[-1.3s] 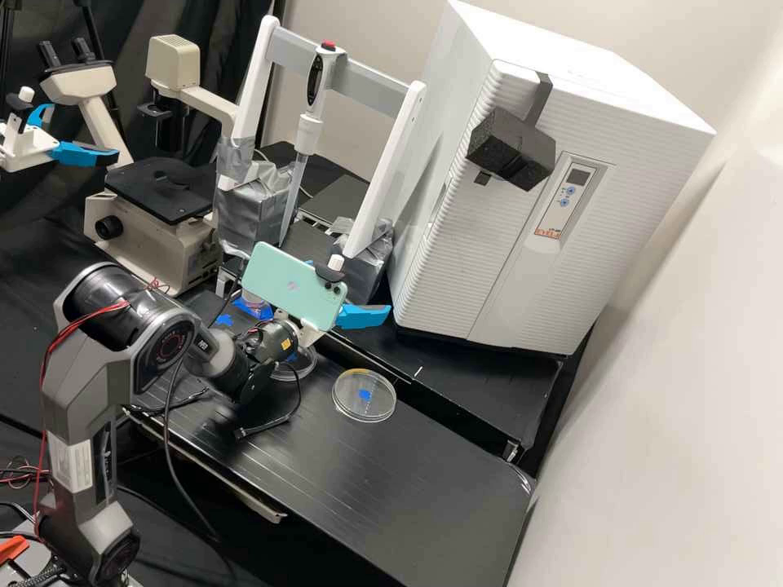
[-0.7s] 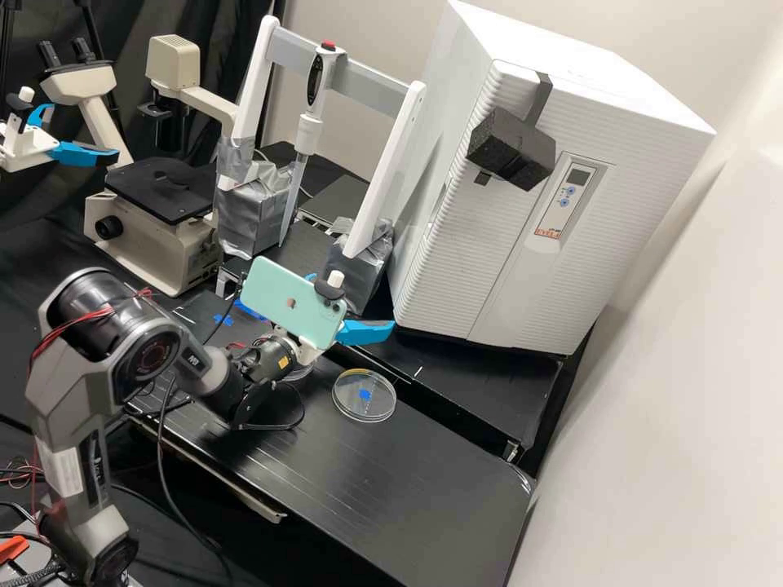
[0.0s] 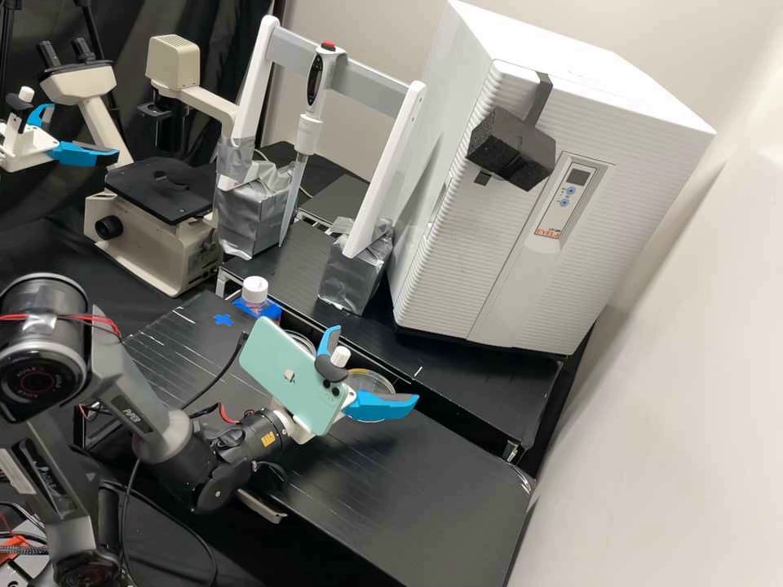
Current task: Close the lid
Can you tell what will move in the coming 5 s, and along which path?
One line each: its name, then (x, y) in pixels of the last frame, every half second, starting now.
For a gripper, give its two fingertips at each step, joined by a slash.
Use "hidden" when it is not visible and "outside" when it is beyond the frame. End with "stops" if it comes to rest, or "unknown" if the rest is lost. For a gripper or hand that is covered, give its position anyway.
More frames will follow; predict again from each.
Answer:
clear petri dish lid: (365, 395) (365, 395) (365, 395) (365, 395) (366, 395) (368, 395) (371, 396) (350, 373) (313, 342) (279, 340) (282, 345)
robot's right gripper: (416, 411)/(347, 342) (407, 437)/(342, 365) (408, 446)/(343, 374) (406, 444)/(339, 377) (401, 430)/(356, 386) (402, 429)/(356, 385) (403, 429)/(357, 385) (397, 428)/(353, 381) (347, 355)/(291, 321) (325, 357)/(266, 329) (324, 366)/(266, 340)

